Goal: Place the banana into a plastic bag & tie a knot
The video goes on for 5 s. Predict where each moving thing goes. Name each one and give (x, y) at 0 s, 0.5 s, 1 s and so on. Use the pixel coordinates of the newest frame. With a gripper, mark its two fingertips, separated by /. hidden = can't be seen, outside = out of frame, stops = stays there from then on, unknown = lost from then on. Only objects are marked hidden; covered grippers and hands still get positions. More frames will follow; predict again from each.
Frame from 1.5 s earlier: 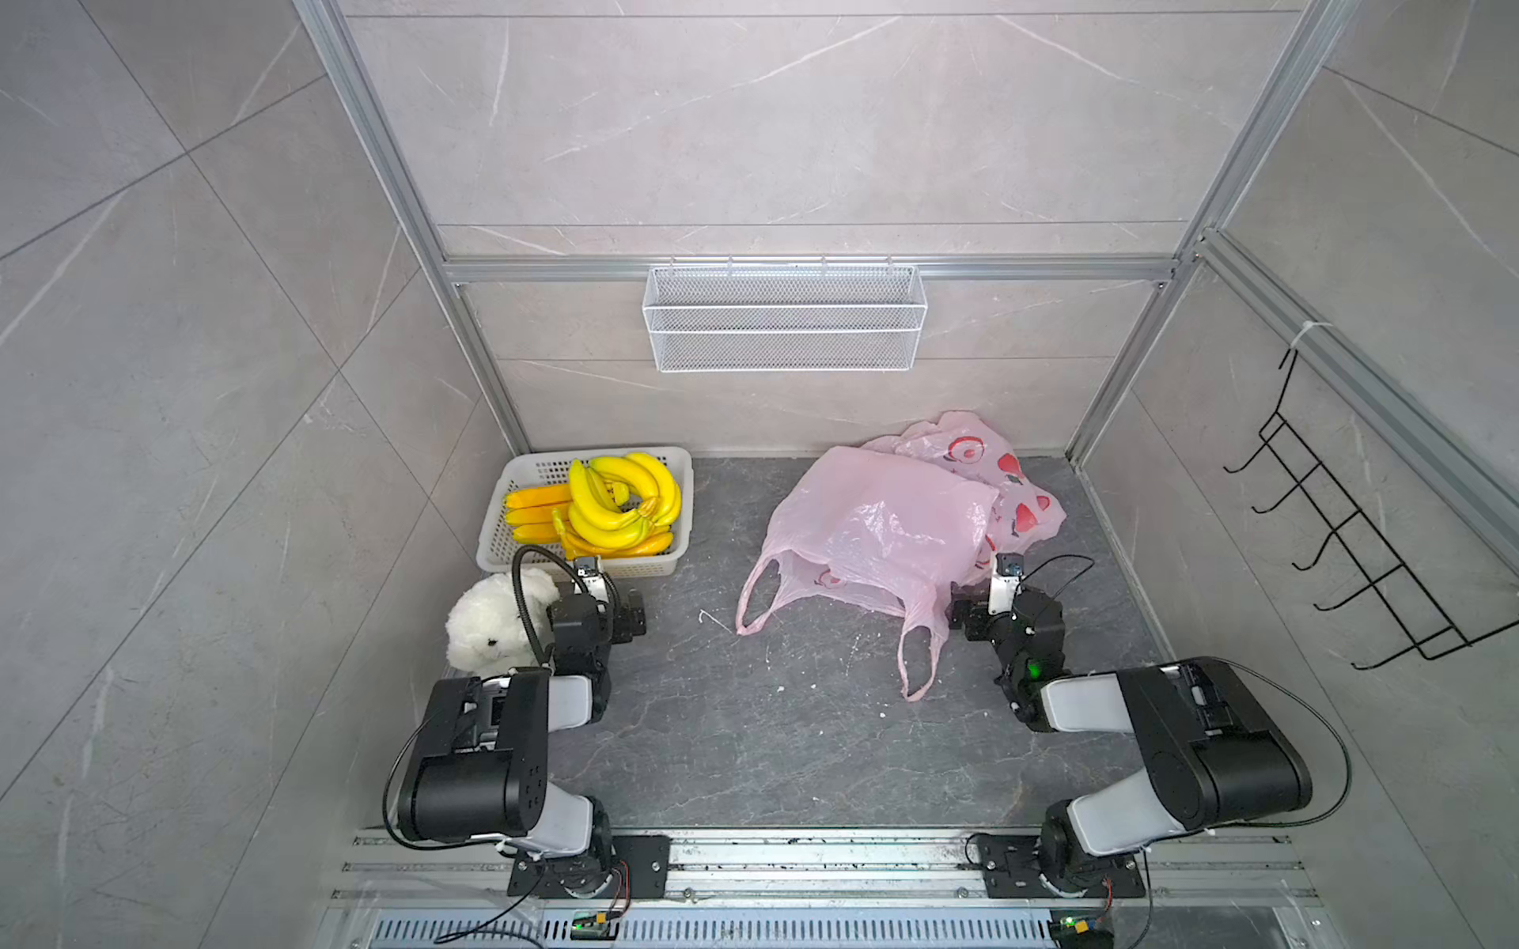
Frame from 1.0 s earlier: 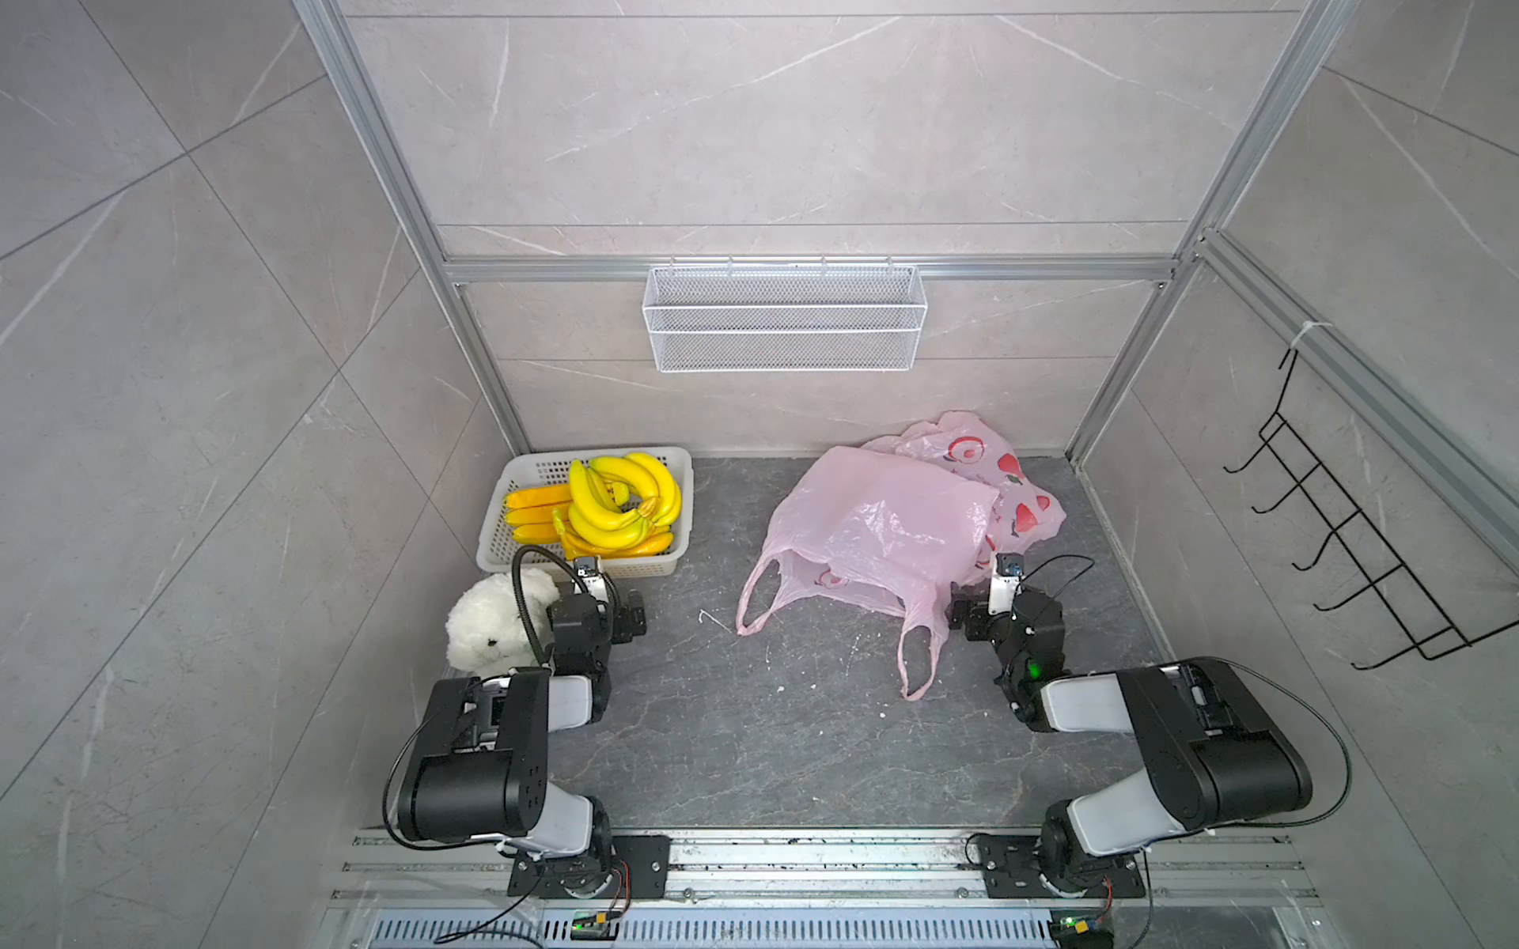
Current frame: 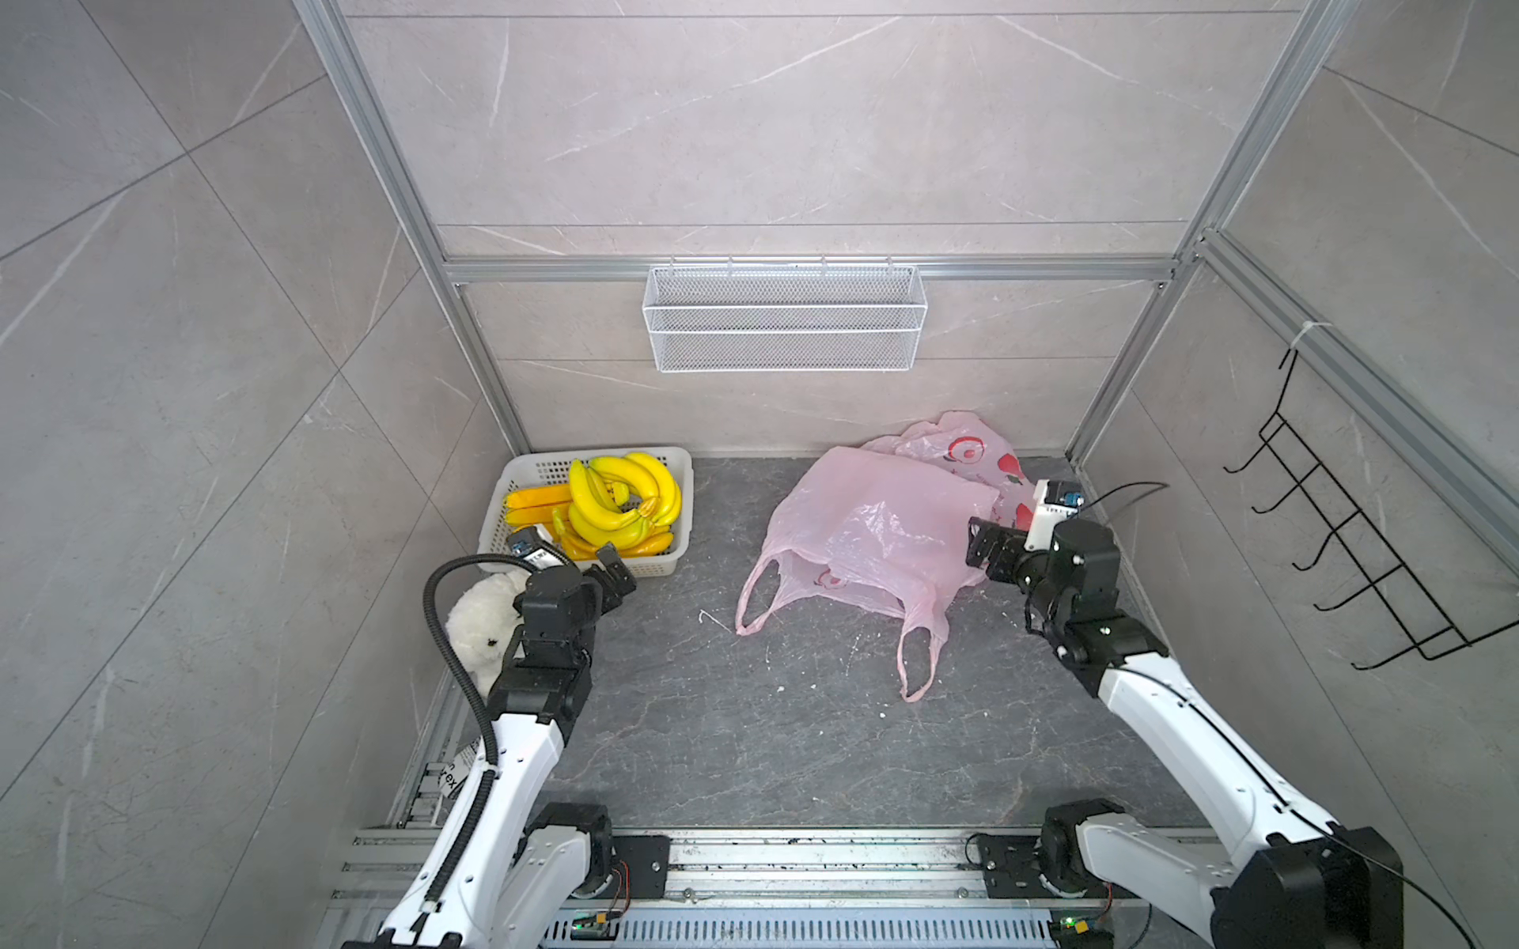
robot's left gripper: (553, 579)/(609, 548) (658, 587)/(714, 574) (714, 598)/(769, 596) (734, 600)/(770, 600) (747, 597)/(747, 597) (744, 588)/(744, 588) (749, 596)/(750, 596) (743, 592)/(743, 592) (752, 539)/(752, 539) (704, 547)/(754, 539) (580, 553)/(628, 523)
robot's right gripper: (971, 523)/(1029, 533) (927, 572)/(981, 583) (881, 633)/(939, 629) (882, 614)/(927, 612) (915, 610)/(920, 609) (914, 627)/(950, 625) (887, 634)/(935, 633) (928, 615)/(928, 615) (911, 617)/(911, 617) (892, 624)/(892, 624) (868, 604)/(868, 604)

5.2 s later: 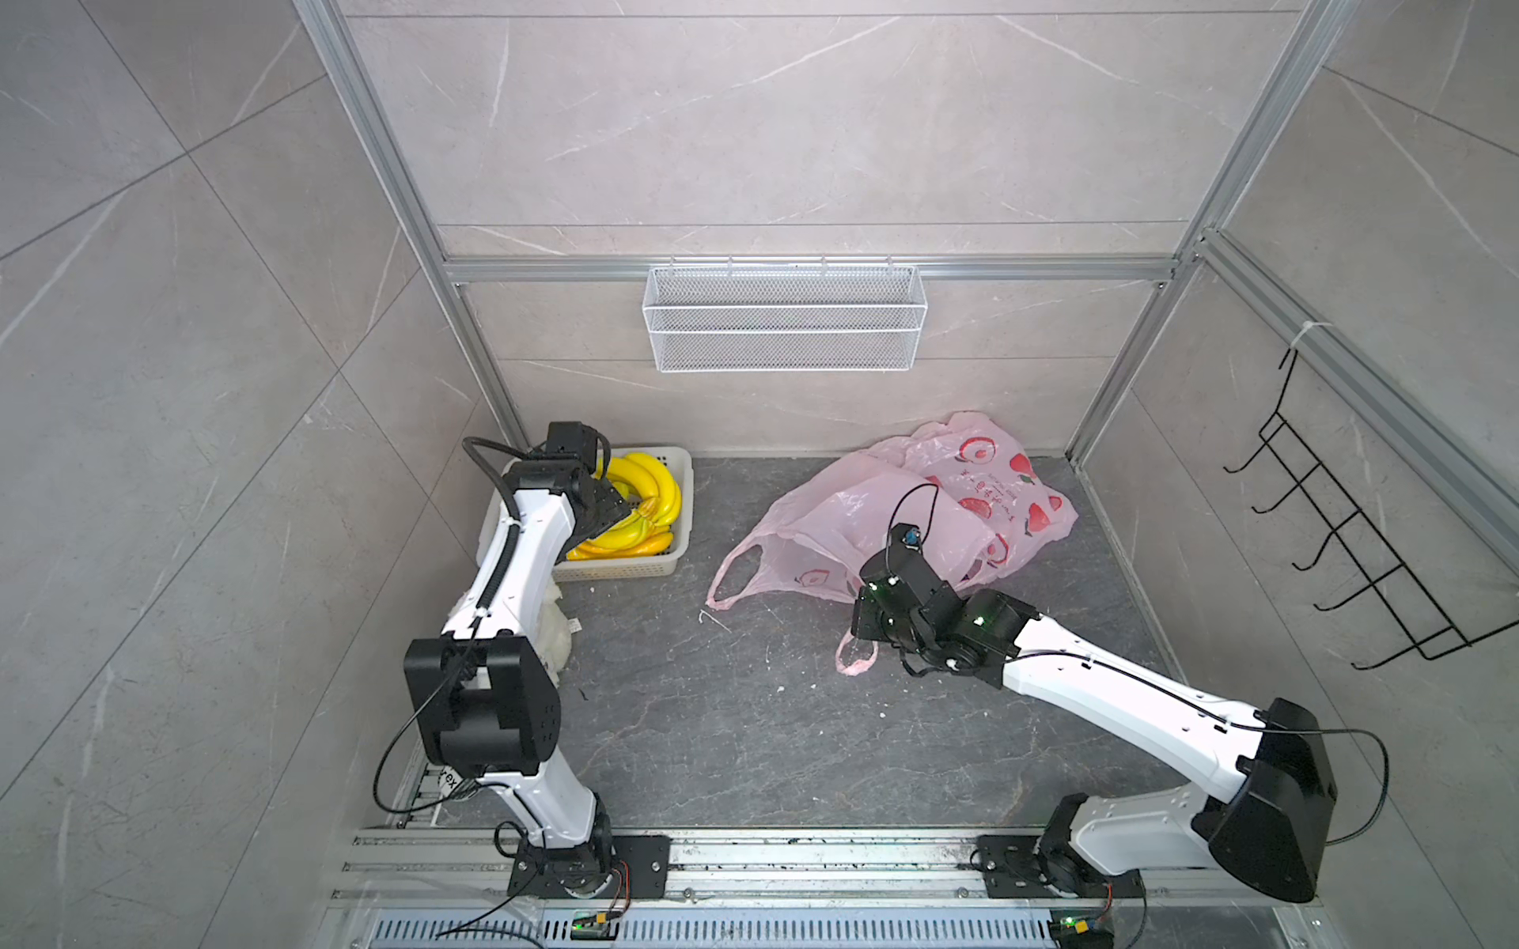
yellow banana bunch: (605, 505) (605, 505) (605, 506) (605, 508) (669, 525) (736, 559) (787, 607) (798, 603) (804, 585) (790, 562) (806, 559)
robot's left gripper: (563, 548)/(609, 517) (567, 530)/(602, 508) (578, 517)/(606, 501) (584, 516)/(601, 507) (584, 505)/(603, 494) (728, 575)/(748, 573) (768, 601)/(787, 604) (761, 614)/(780, 617) (777, 578)/(796, 582) (768, 552)/(787, 554) (788, 551)/(807, 550)
robot's right gripper: (867, 603)/(867, 603) (866, 606)/(866, 606) (867, 614)/(867, 614) (867, 615)/(867, 615) (869, 604)/(869, 604) (866, 588)/(866, 588) (862, 592)/(862, 592) (864, 593)/(864, 593) (855, 601)/(855, 601) (859, 629)/(859, 629) (829, 633)/(829, 633)

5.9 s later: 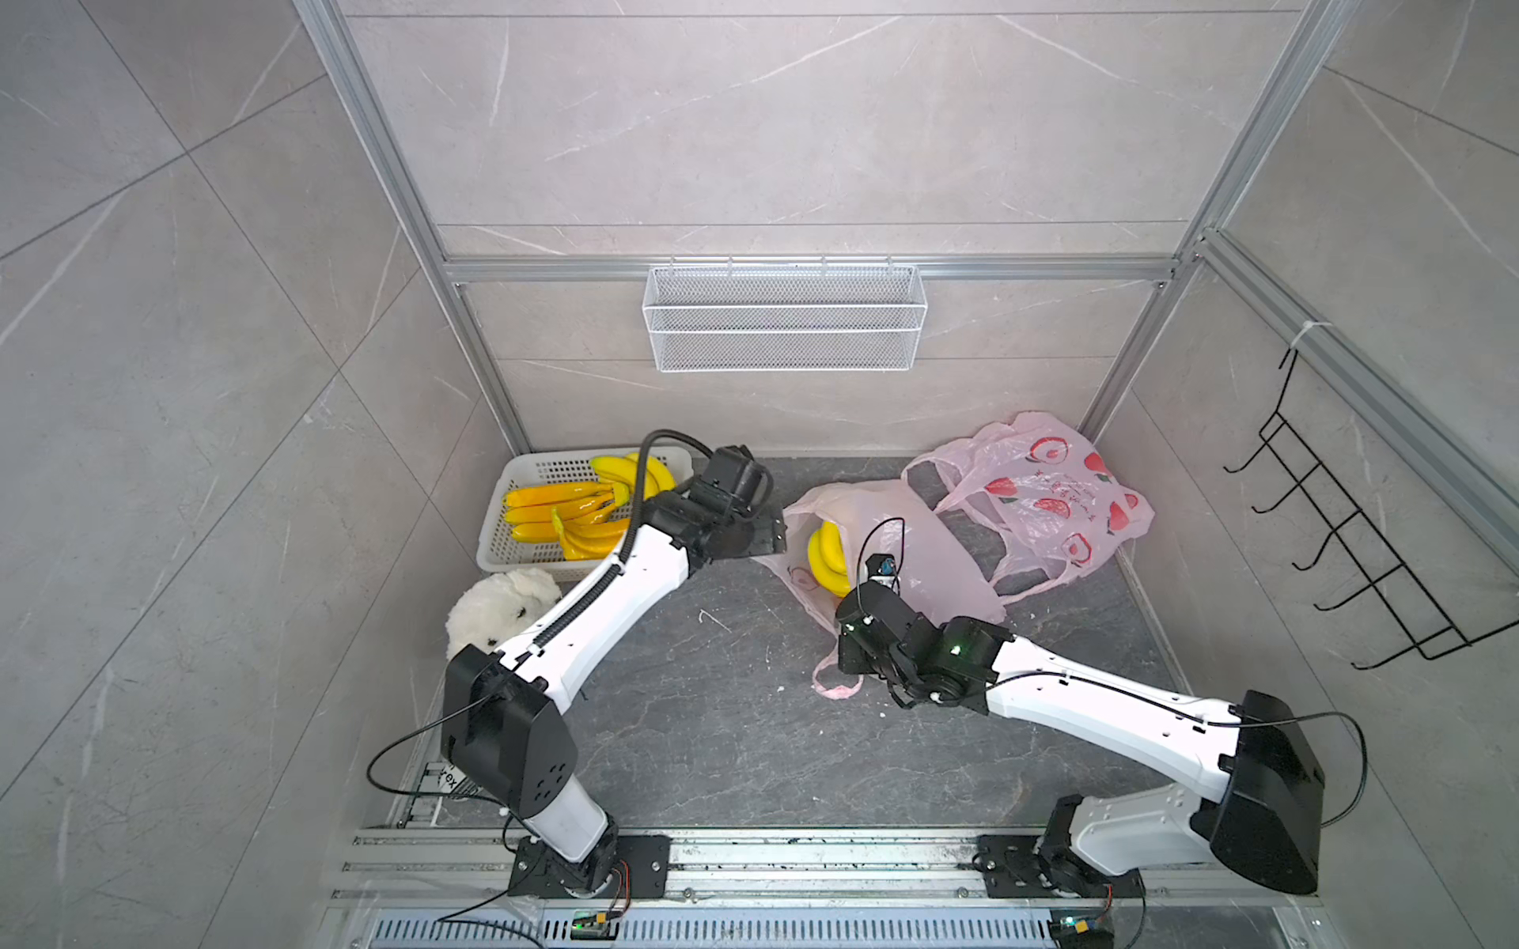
yellow banana bunch: (641, 489) (641, 489) (645, 491) (642, 494) (640, 497) (635, 494) (628, 485) (655, 505) (728, 554) (789, 572) (818, 558)
robot's left gripper: (728, 539)/(777, 533) (628, 506)/(673, 490) (629, 492)/(672, 477) (637, 510)/(677, 496) (646, 511)/(675, 501) (639, 502)/(669, 491) (637, 497)/(669, 485) (650, 521)/(682, 509) (714, 569)/(748, 566) (784, 607)/(816, 610) (816, 563)/(846, 561)

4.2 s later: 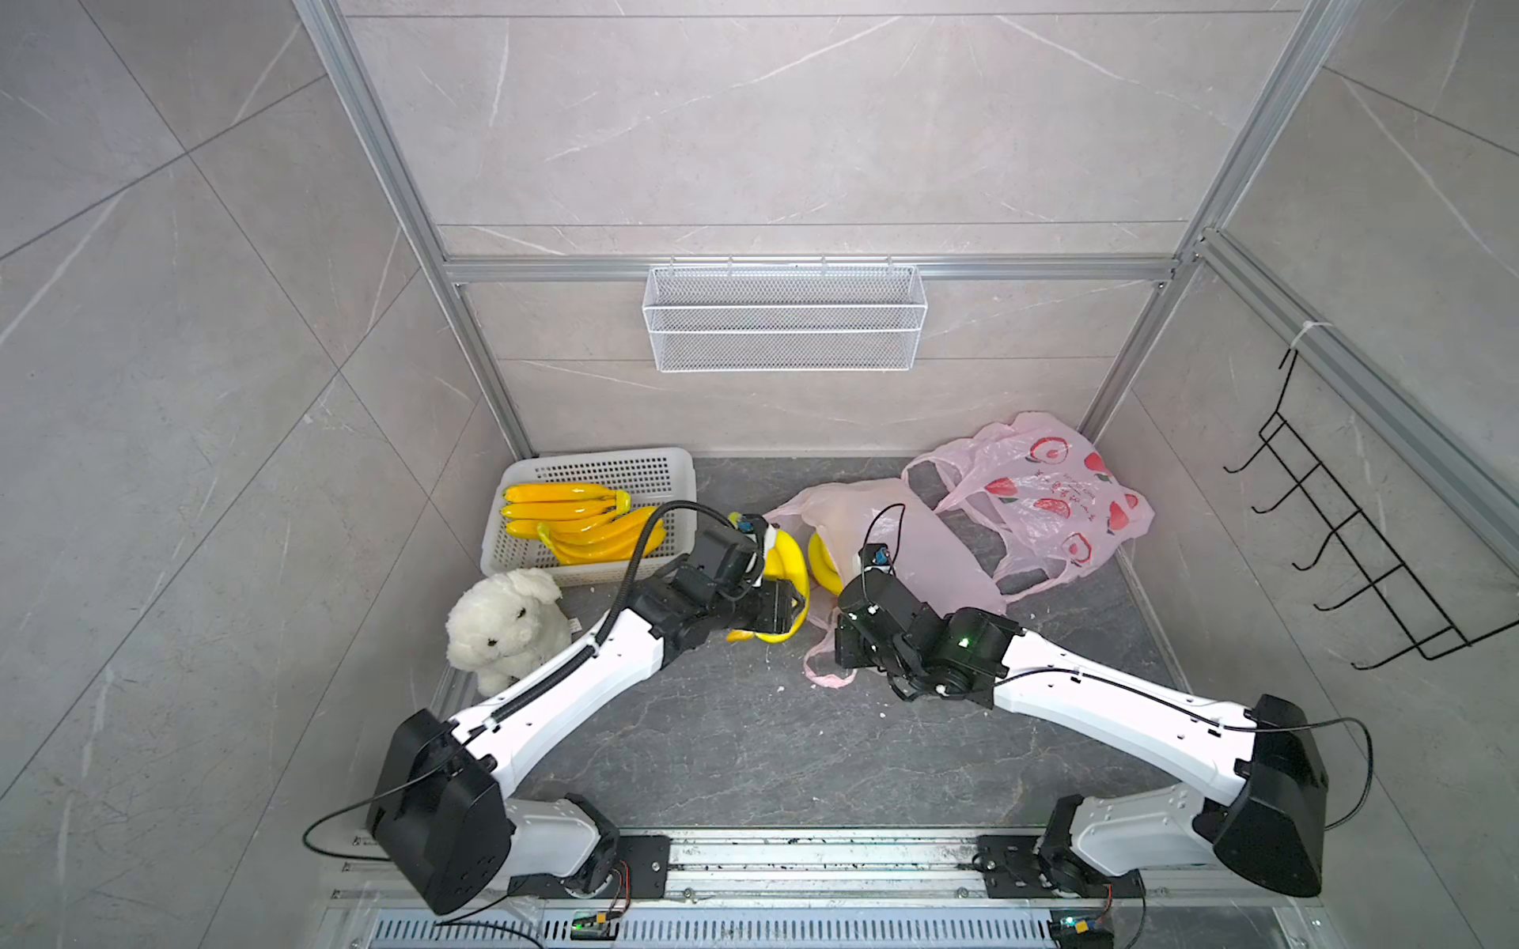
translucent pink plastic bag: (881, 562) (882, 562) (891, 564) (901, 565) (902, 565) (902, 565) (900, 565) (897, 565) (897, 562) (851, 550) (816, 566)
yellow banana bunch: (835, 560) (839, 560) hidden hidden hidden hidden hidden hidden hidden (807, 534) (787, 568)
yellow banana bunch: (774, 581) (803, 564) (834, 558) (852, 576) (847, 588) (839, 595) (833, 592) (831, 592) (831, 590) (834, 573) (827, 584)
robot's left gripper: (764, 599)/(797, 602) (805, 581)/(836, 582) (829, 571)/(858, 566) (846, 588)/(886, 583) (830, 617)/(876, 614) (809, 615)/(864, 616) (725, 573)/(782, 572) (718, 562)/(767, 563) (727, 557)/(745, 558) (726, 536)/(726, 536) (704, 488)/(704, 488)
robot's right gripper: (847, 625)/(847, 625) (848, 624)/(848, 624) (849, 630)/(849, 630) (857, 639)/(857, 639) (873, 635)/(873, 635) (876, 637)/(876, 637) (880, 637)/(880, 637) (881, 639)/(881, 639) (881, 638)/(881, 638) (884, 589)/(884, 589) (897, 553)/(897, 553)

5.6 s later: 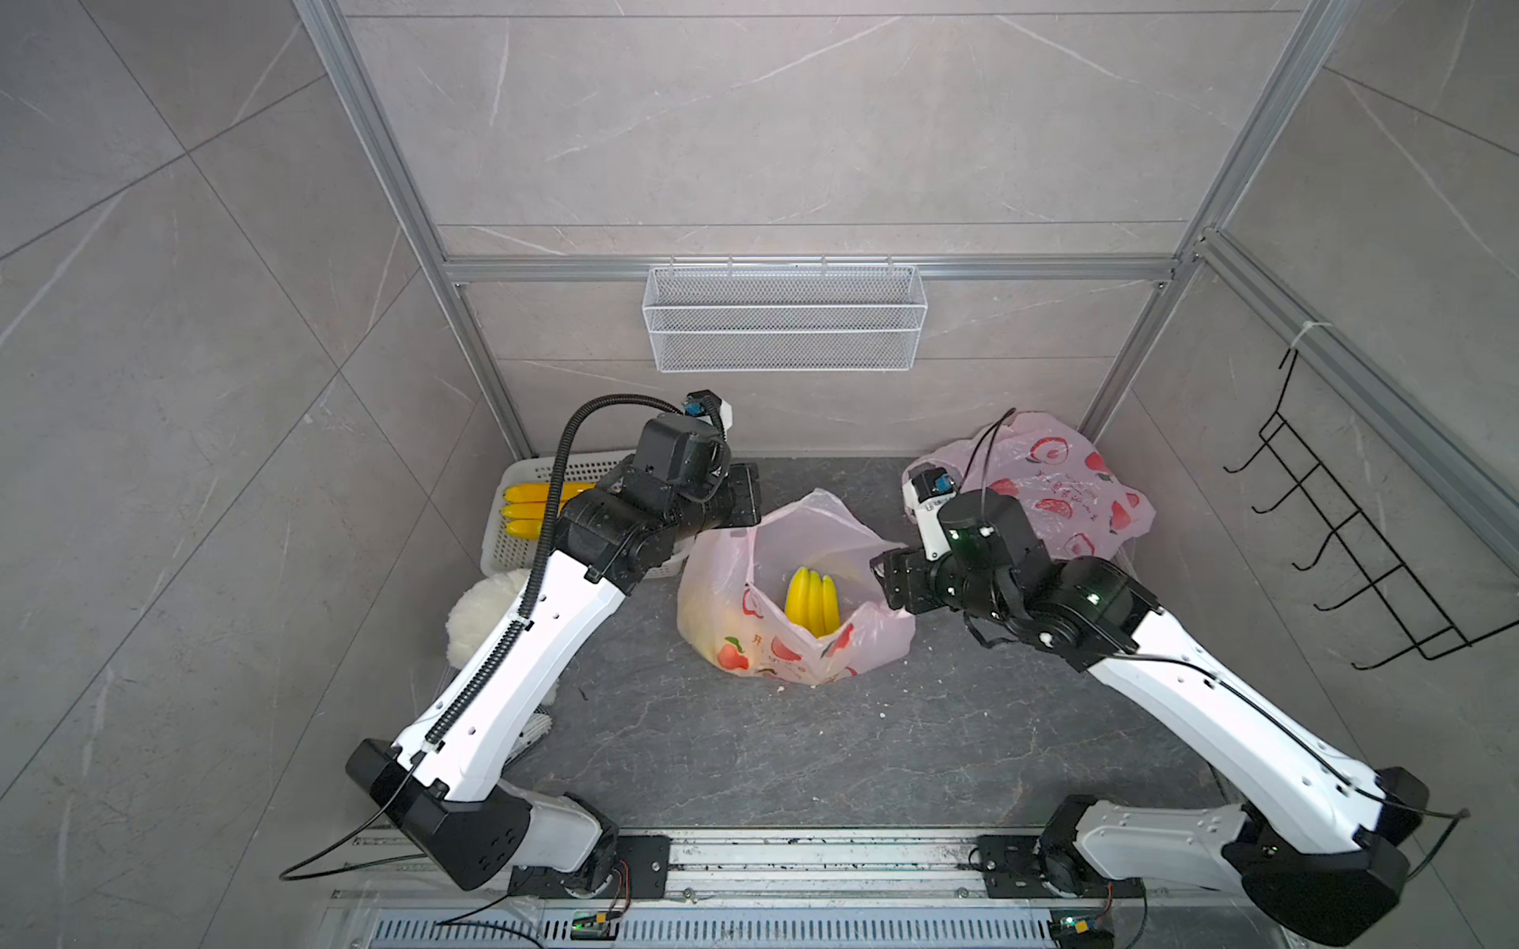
translucent pink plastic bag: (795, 595) (803, 604) (800, 613) (799, 615) (798, 616) (805, 613) stops
yellow banana bunch: (814, 607) (828, 626) (830, 636) stops
robot's left gripper: (756, 488)/(757, 488) (782, 499)/(783, 499) (786, 512)/(787, 512) (790, 516)/(790, 516) (740, 519)/(780, 512) (744, 523)/(796, 545) (768, 516)/(820, 557) (757, 529)/(804, 583) (749, 513)/(801, 561) (766, 509)/(813, 555) (797, 535)/(810, 552)
robot's right gripper: (872, 565)/(918, 553) (821, 572)/(864, 543) (768, 552)/(795, 533) (768, 536)/(778, 529) (782, 538)/(782, 538) (800, 535)/(800, 535) (808, 536)/(808, 536) (804, 535)/(804, 534) (799, 539)/(799, 539) (795, 542)/(795, 542) (801, 531)/(801, 531)

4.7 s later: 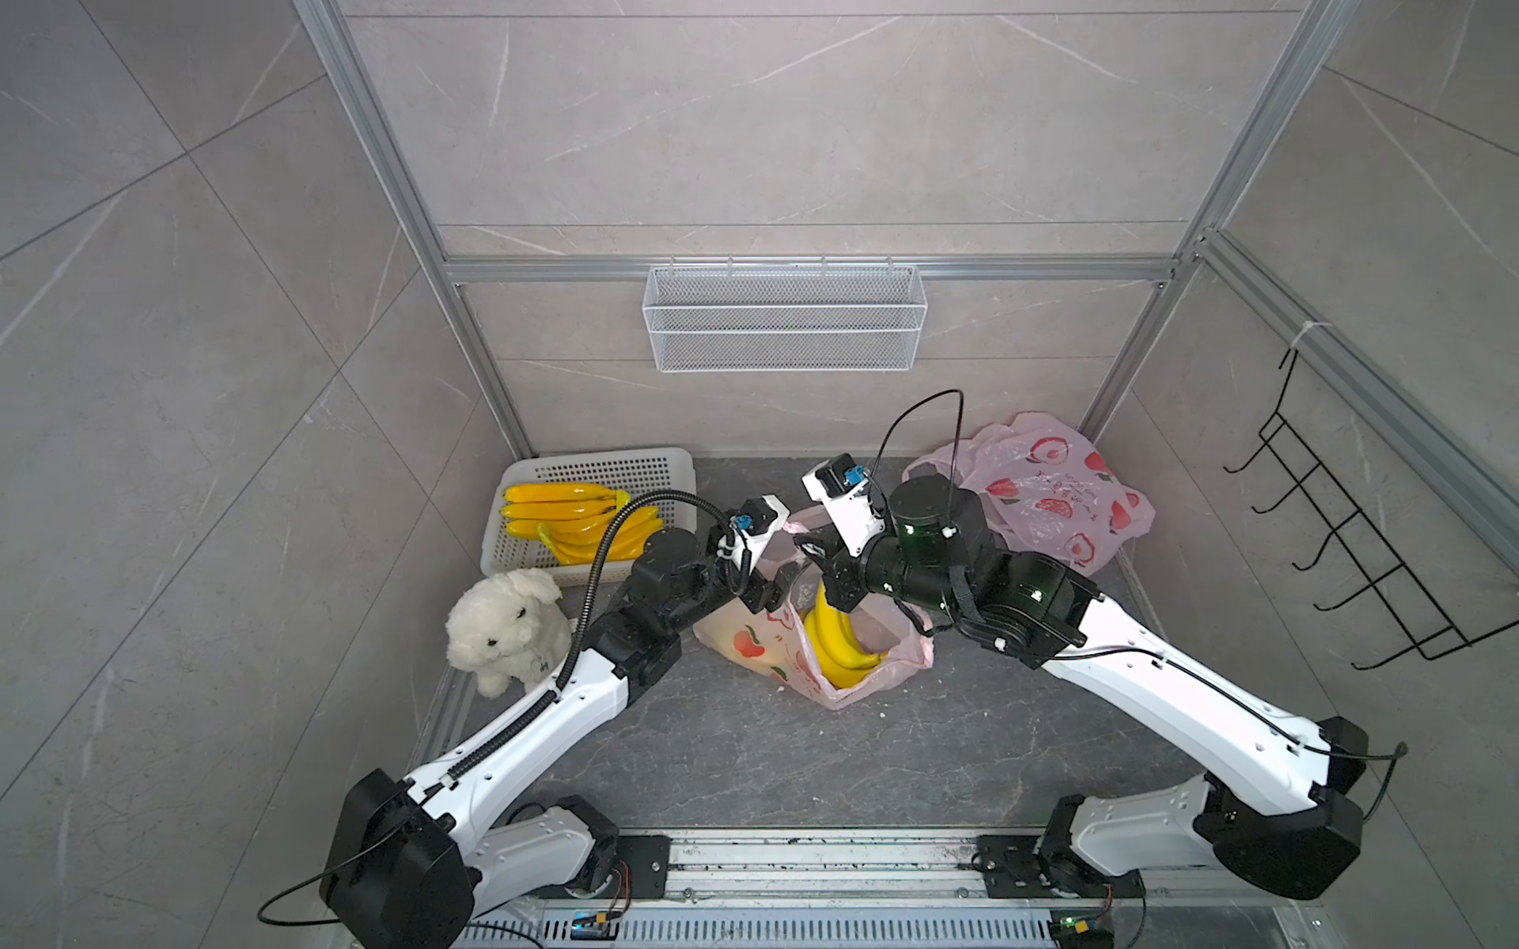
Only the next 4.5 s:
robot's left gripper: (777, 516)/(813, 555) (802, 542)/(804, 544) (795, 532)/(802, 539) (793, 534)/(796, 537) (794, 542)/(795, 543) (791, 540)/(792, 541) (791, 540)/(791, 540) (797, 500)/(797, 500) (817, 524)/(818, 524) (802, 523)/(802, 524)
robot's right gripper: (797, 539)/(797, 539) (801, 528)/(801, 528) (814, 526)/(814, 526) (807, 534)/(820, 526) (818, 529)/(847, 511) (911, 580)/(958, 562) (914, 608)/(928, 602) (913, 572)/(913, 572) (861, 550)/(861, 550) (849, 515)/(849, 515)

